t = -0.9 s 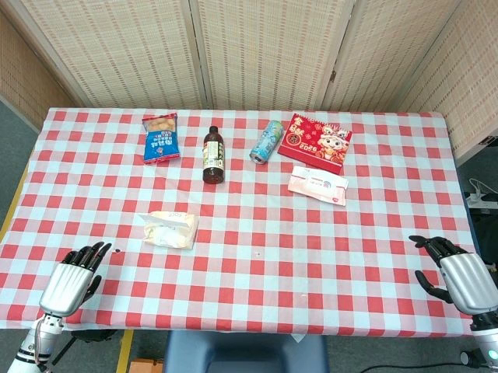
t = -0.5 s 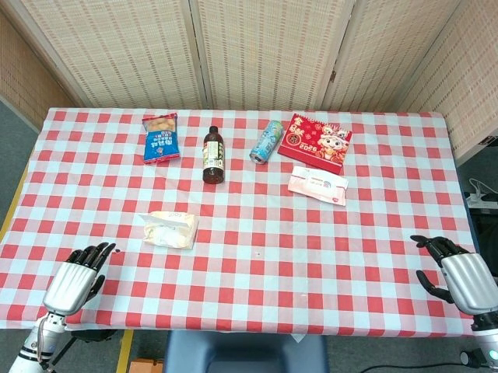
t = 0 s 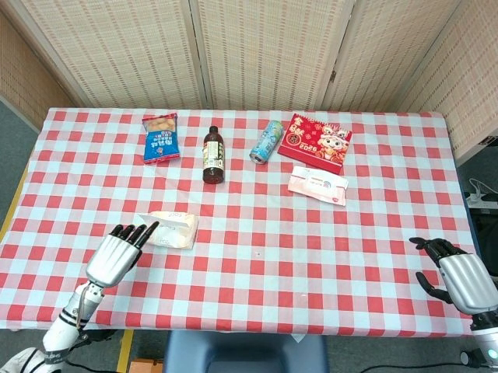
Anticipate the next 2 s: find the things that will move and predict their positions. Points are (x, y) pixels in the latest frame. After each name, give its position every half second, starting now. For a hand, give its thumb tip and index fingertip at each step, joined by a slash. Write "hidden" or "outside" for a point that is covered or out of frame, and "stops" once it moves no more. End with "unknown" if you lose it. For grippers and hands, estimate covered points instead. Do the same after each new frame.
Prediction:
white tissue sheet: (164, 221) (165, 221) (168, 221) (157, 214) (85, 208)
left hand: (141, 252)/(158, 222) (158, 233)/(170, 218) (168, 218)/(175, 211) (140, 201)/(147, 193) (75, 203)/(81, 194)

